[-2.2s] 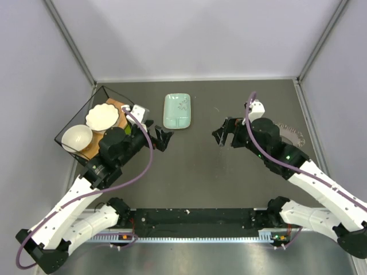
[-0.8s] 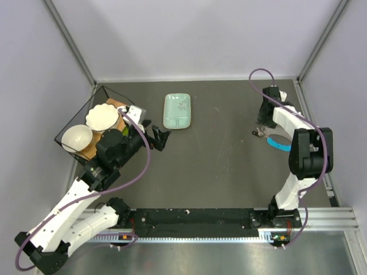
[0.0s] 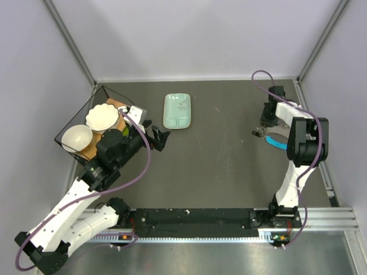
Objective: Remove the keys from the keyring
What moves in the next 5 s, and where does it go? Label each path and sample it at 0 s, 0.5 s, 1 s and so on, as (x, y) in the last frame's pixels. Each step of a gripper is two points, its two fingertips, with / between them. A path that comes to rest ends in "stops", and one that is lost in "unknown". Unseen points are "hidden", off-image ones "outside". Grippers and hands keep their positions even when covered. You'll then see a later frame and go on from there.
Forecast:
large metal keyring with blue handle: (282, 135) (259, 140) (236, 147) (221, 155) (210, 161) (211, 162) (216, 159) (216, 135) (212, 112) (209, 112) (207, 111)
small key with black tag: (257, 133) (235, 135) hidden hidden hidden hidden (206, 173) (206, 157) (200, 144) (199, 142) (198, 141)
robot's left gripper: (152, 121)/(170, 130) (154, 124)/(168, 128) (161, 136)/(174, 137) (183, 144)/(196, 145) (198, 145)/(207, 146) (200, 153)/(205, 153) (206, 151)/(206, 151) (204, 129)/(204, 129) (192, 114)/(192, 114) (191, 115)/(191, 115) (189, 114)/(189, 114)
robot's right gripper: (264, 126)/(265, 127) (241, 130)/(241, 130) (218, 144)/(218, 144) (206, 151)/(206, 151) (200, 158)/(200, 158) (200, 158)/(200, 158) (200, 155)/(202, 151) (211, 151)/(216, 143) (207, 155)/(212, 144) (193, 143)/(201, 130) (190, 139)/(194, 132)

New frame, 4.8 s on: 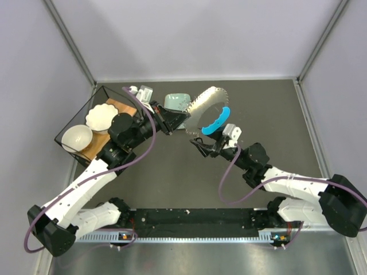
large metal keyring with blue handle: (208, 111) (204, 113) (199, 114) (196, 117) (195, 127) (201, 148) (197, 155) (192, 162) (197, 161) (201, 168) (200, 170)
small key with black tag: (198, 140) (198, 141) (198, 142) (199, 143) hidden hidden hidden hidden (204, 159) (208, 165) (206, 164)
robot's left gripper: (189, 113)/(189, 113) (188, 113)/(188, 113) (186, 114)/(186, 114) (181, 121)/(181, 121) (174, 131)/(181, 133) (178, 137)/(184, 143) (185, 143)/(189, 149) (188, 145)/(191, 151) (188, 149)/(191, 154) (191, 154)/(194, 159) (196, 157)/(199, 163)
robot's right gripper: (191, 139)/(197, 129) (190, 138)/(193, 132) (192, 135)/(192, 135) (197, 139)/(197, 139) (202, 135)/(202, 135) (201, 144)/(201, 144) (196, 148)/(196, 148) (195, 148)/(195, 148) (198, 154)/(198, 154) (201, 159)/(201, 159) (201, 158)/(201, 158)

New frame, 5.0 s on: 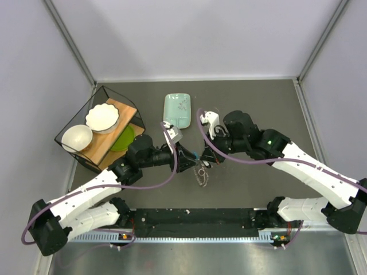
large metal keyring with blue handle: (200, 170) (200, 163) (201, 167) (196, 165) (196, 165) (194, 164) (196, 167) (194, 167) (190, 163) (192, 163) (196, 164)
small key with black tag: (206, 164) (207, 163) (208, 162) (206, 164) (205, 164) (204, 163) (203, 163) (200, 163) (198, 162) (200, 161) (202, 161)
robot's left gripper: (196, 158)/(199, 163) (200, 158)/(201, 160) (197, 156)/(197, 156) (195, 158)/(195, 158) (194, 157)/(194, 157) (193, 156)/(193, 156) stops
robot's right gripper: (201, 158)/(201, 158) (201, 157)/(201, 157) (204, 155)/(204, 155) (201, 157)/(201, 157) (200, 157)/(200, 157) (199, 156)/(199, 156) (197, 156)/(197, 156) (195, 157)/(195, 157) (193, 156)/(193, 156) (197, 153)/(197, 153) (197, 155)/(197, 155)

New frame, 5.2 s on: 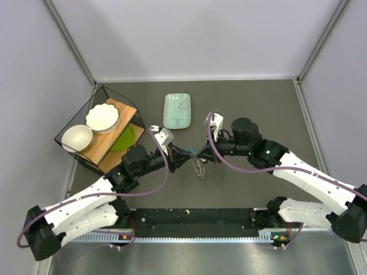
large metal keyring with blue handle: (197, 164) (194, 164) (191, 164) (195, 166) (198, 174) (202, 182) (202, 188) (199, 192) (199, 192) (204, 189) (204, 188)
robot's left gripper: (193, 154)/(193, 154) (191, 153)/(191, 153) (188, 151)/(188, 151) (186, 150)/(186, 150) (182, 144)/(186, 151) (191, 162)/(191, 172) (197, 172)/(194, 181) (200, 178)/(197, 185) (202, 180)/(201, 183) (202, 178)/(202, 178) (204, 176)/(204, 176)
robot's right gripper: (197, 155)/(197, 155) (198, 153)/(198, 153) (195, 154)/(195, 154) (196, 157)/(196, 157) (199, 160)/(199, 160) (202, 173)/(202, 173) (203, 178)/(203, 178) (203, 180)/(203, 180) (203, 180)/(203, 180) (204, 176)/(204, 176) (206, 175)/(206, 175)

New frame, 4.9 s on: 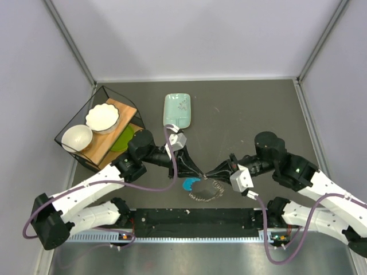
large metal keyring with blue handle: (204, 188) (204, 187) (195, 184) (201, 186) (199, 185) (199, 190) (198, 192) (197, 192) (198, 188) (202, 181) (201, 177)
robot's left gripper: (204, 176)/(204, 176) (203, 175)/(203, 175) (200, 173)/(199, 177) (198, 163)/(197, 170) (197, 166)/(196, 172) (200, 172)/(199, 177) (200, 175)/(199, 178) (200, 177)/(199, 179) (201, 174)/(201, 174) (202, 170)/(202, 170) (199, 161)/(199, 161)
robot's right gripper: (205, 176)/(205, 176) (206, 173)/(206, 173) (203, 171)/(203, 171) (202, 173)/(202, 173) (202, 174)/(202, 174) (202, 176)/(202, 176) (202, 176)/(202, 176) (202, 176)/(202, 176) (205, 174)/(205, 174) (207, 169)/(207, 169) (205, 165)/(205, 165)

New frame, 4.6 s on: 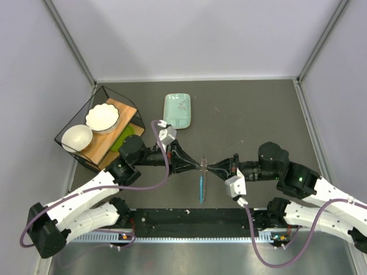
large metal keyring with blue handle: (203, 180) (201, 176) (199, 176) (197, 175) (195, 174) (194, 175) (194, 176) (194, 181) (194, 184) (192, 177) (190, 170)
robot's left gripper: (201, 166)/(201, 166) (199, 160)/(199, 160) (198, 156)/(198, 156) (195, 156)/(195, 156) (197, 157)/(197, 157) stops
robot's right gripper: (207, 168)/(207, 168) (203, 164)/(203, 164) (200, 160)/(200, 160) (206, 168)/(207, 159) (207, 160)/(209, 153) (204, 158)/(204, 153) (207, 157)/(208, 152) (198, 163)/(198, 158) (198, 160)/(198, 160) (197, 161)/(197, 161) (195, 160)/(195, 160)

